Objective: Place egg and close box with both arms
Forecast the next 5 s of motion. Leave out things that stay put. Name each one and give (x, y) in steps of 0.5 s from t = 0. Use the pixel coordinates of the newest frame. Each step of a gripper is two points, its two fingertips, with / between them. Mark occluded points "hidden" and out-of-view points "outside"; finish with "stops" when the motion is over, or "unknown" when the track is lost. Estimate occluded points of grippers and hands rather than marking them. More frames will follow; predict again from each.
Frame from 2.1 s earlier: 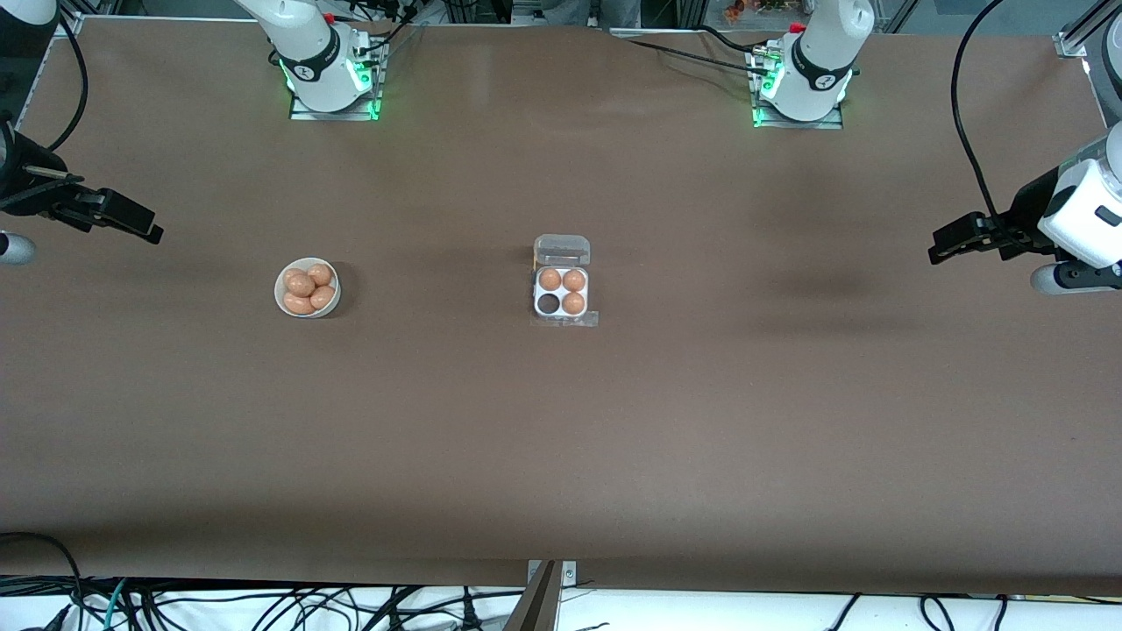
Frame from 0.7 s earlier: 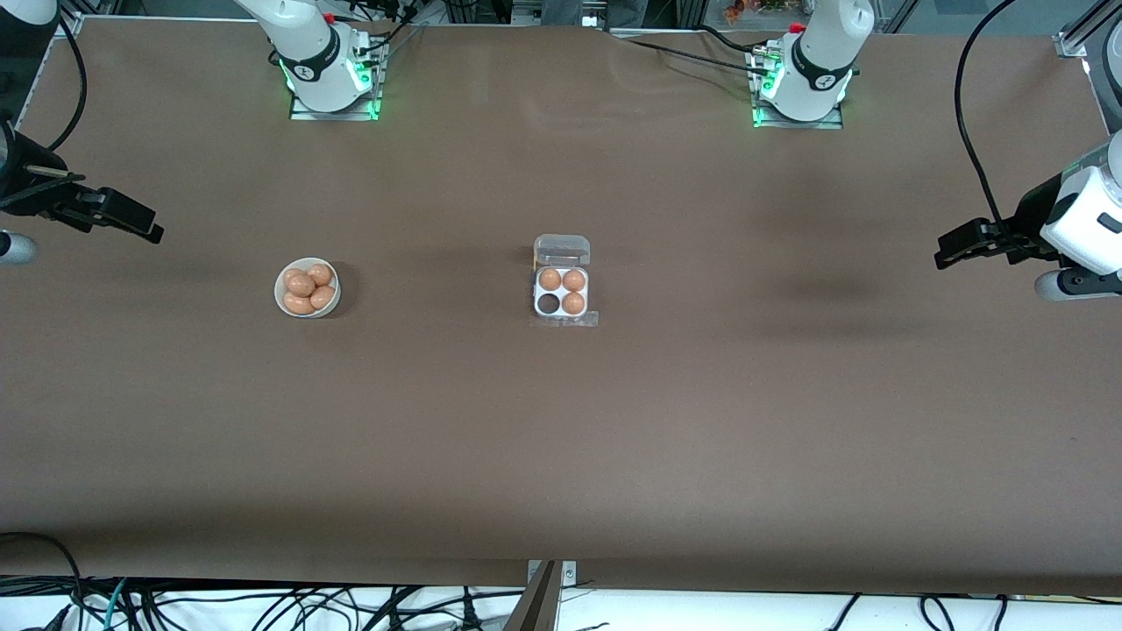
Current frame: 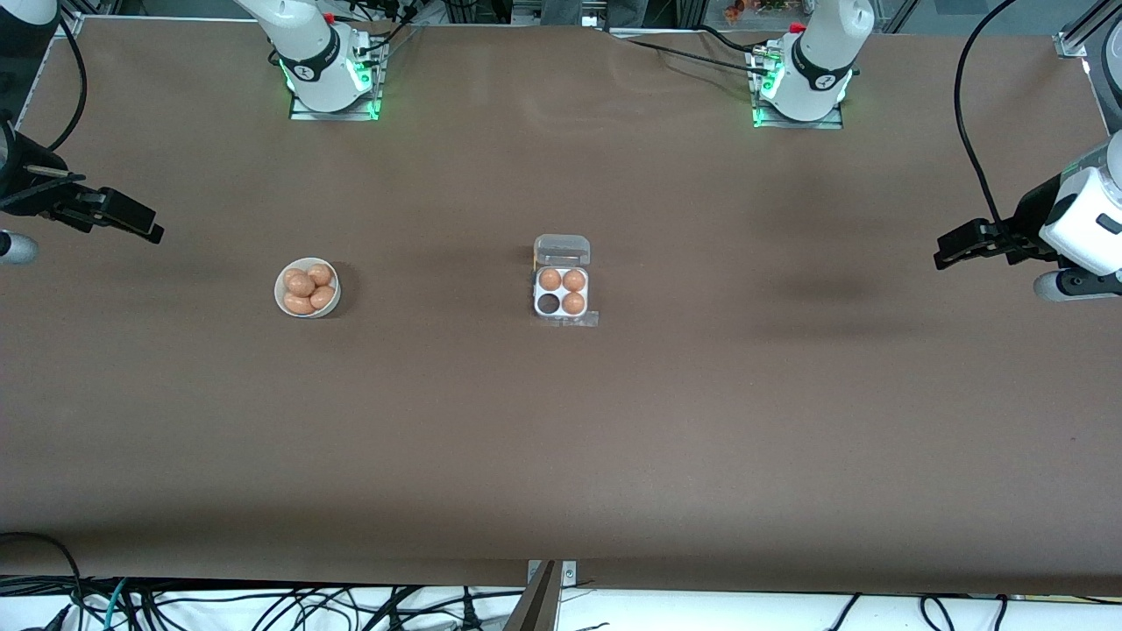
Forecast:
brown egg: (300, 284) (300, 284) (300, 284) (300, 284) (300, 284) (300, 284) (300, 284) (300, 284) (300, 284) (298, 286) (363, 290)
robot's right gripper: (94, 227)/(157, 237) (95, 227)/(158, 237) (143, 252)/(201, 260) (223, 297)/(274, 299) (267, 291)/(314, 290) (280, 288)/(326, 286) (282, 290)/(327, 287) (285, 291)/(320, 289) (291, 291)/(314, 290) stops

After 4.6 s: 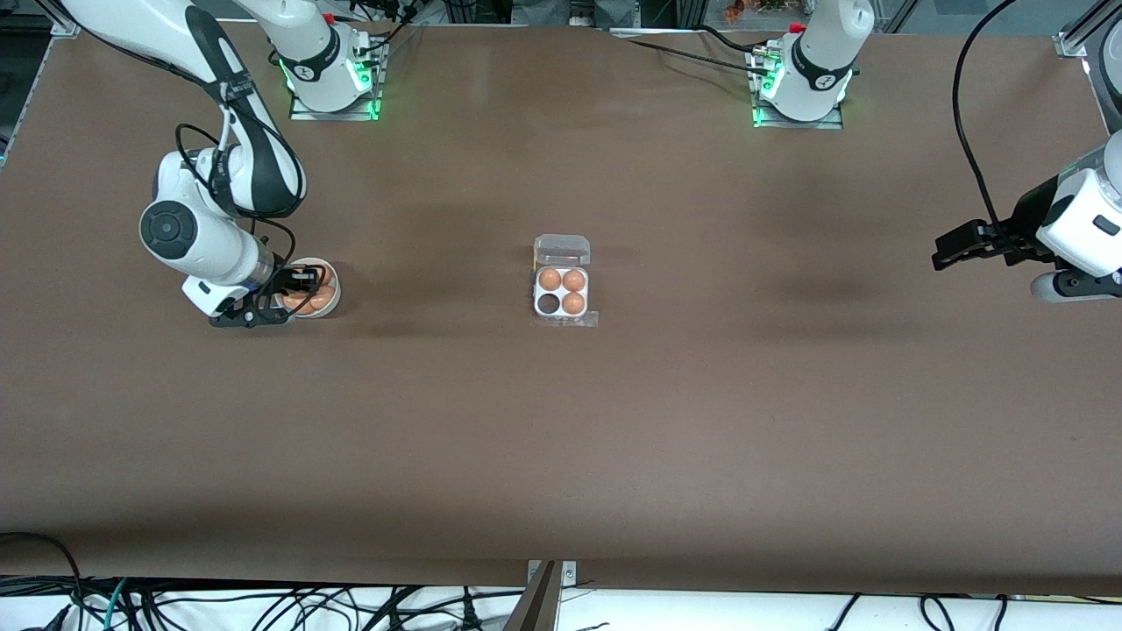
brown egg: (298, 286) (372, 291) (446, 296) (520, 301) hidden hidden hidden hidden hidden hidden (549, 301)
robot's left gripper: (938, 263)/(1004, 258) (938, 263)/(1005, 258) (939, 263)/(1005, 258) (939, 263)/(1005, 258) (939, 263)/(1005, 258) (937, 263)/(1004, 258) (934, 263)/(1000, 258) (926, 262)/(993, 258) (904, 263)/(971, 261) (837, 256)/(900, 260) (735, 246)/(794, 243)
robot's right gripper: (287, 292)/(310, 290) (301, 293)/(326, 293) (408, 303)/(433, 307) (493, 302)/(516, 309) (526, 296)/(548, 304) (538, 305)/(560, 312) (540, 302)/(562, 310) (540, 301)/(562, 309) (533, 299)/(566, 311) (518, 304)/(562, 320) (448, 342)/(496, 359)

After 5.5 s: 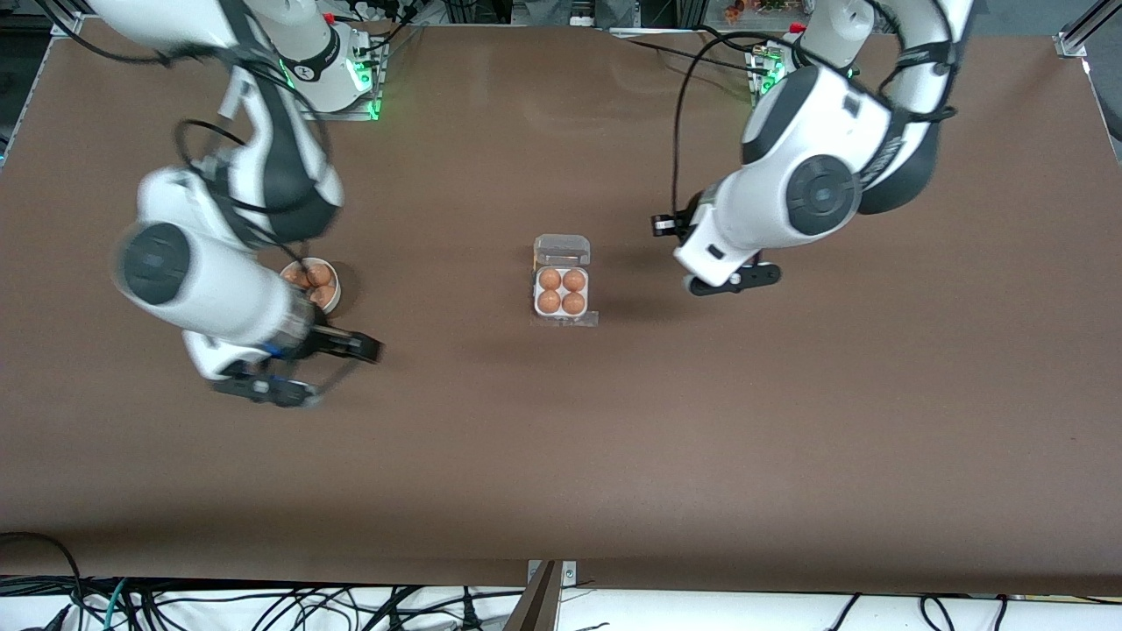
robot's left gripper: (662, 227)/(688, 223) (612, 216)/(622, 214) (582, 202)/(592, 200) (568, 200)/(579, 197) (566, 213)/(576, 211) (563, 242)/(574, 239) (580, 292)/(612, 281) (659, 351)/(712, 332) (704, 371)/(757, 351) (802, 391)/(856, 368) (872, 334)/(932, 320)
robot's right gripper: (318, 346)/(373, 357) (142, 263)/(202, 271) (82, 207)/(145, 219) (72, 224)/(137, 237) (83, 232)/(148, 244) stops

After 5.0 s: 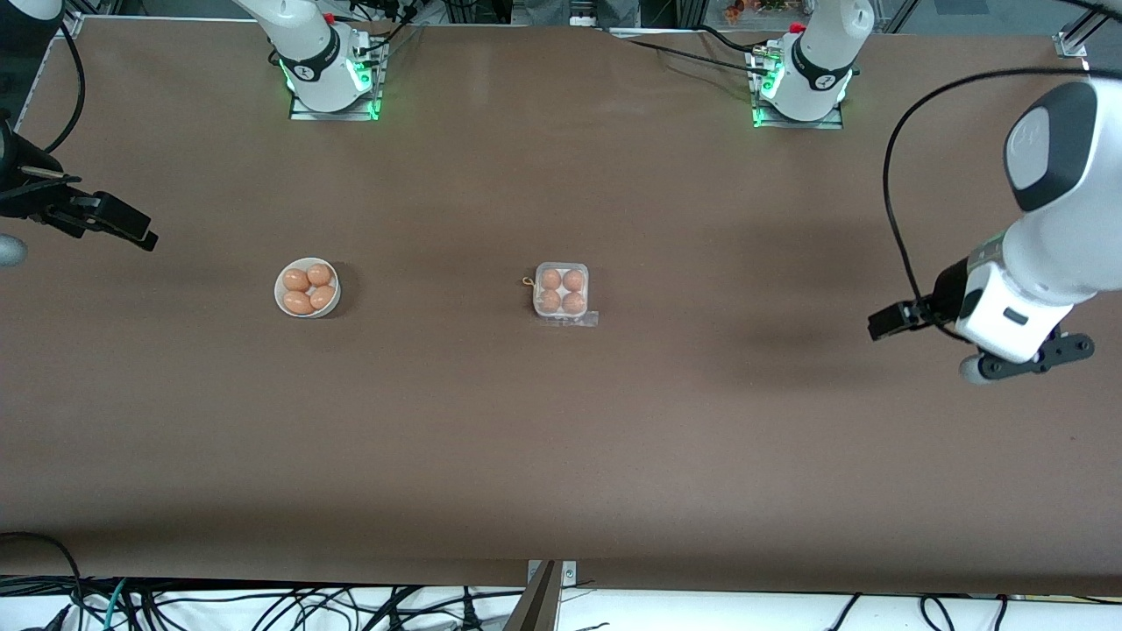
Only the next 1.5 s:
robot's left gripper: (873, 332)/(933, 318) (890, 282)/(952, 272) (932, 245)/(998, 233) (930, 239)/(996, 227)

